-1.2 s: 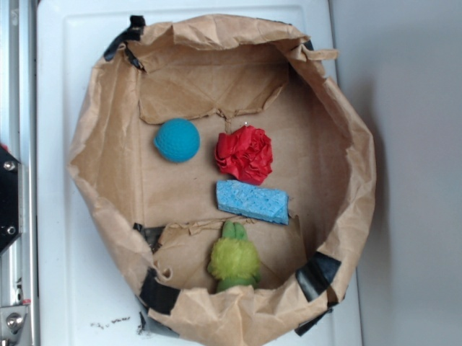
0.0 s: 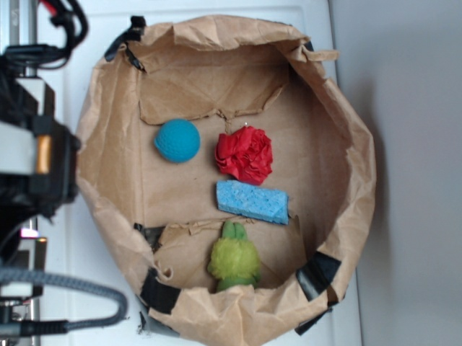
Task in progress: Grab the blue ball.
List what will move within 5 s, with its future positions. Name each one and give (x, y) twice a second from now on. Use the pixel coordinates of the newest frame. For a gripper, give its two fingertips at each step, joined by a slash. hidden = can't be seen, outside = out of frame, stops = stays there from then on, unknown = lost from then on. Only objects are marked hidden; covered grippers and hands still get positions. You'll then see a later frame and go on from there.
robot's right gripper: (38, 143)/(33, 263) (149, 144)/(148, 242) (201, 106)/(199, 188) (202, 100)/(200, 176) (198, 100)/(196, 170) (159, 96)/(157, 159) (139, 105)/(138, 136) (134, 109)/(133, 141) (135, 93)/(135, 162) (136, 92)/(136, 163) (174, 110)/(174, 182)

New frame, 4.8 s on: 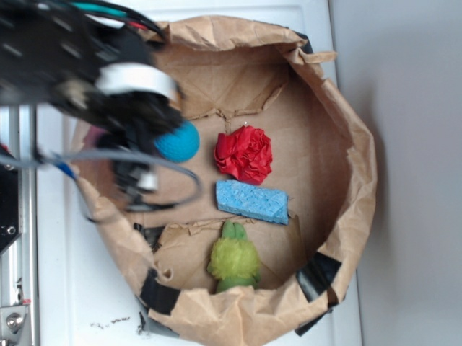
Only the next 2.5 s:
robot's right gripper: (152, 100)/(152, 171) (186, 115)/(183, 188) (186, 104)/(188, 174) (180, 114)/(182, 178) (192, 133)/(199, 189) (197, 152)/(201, 192)

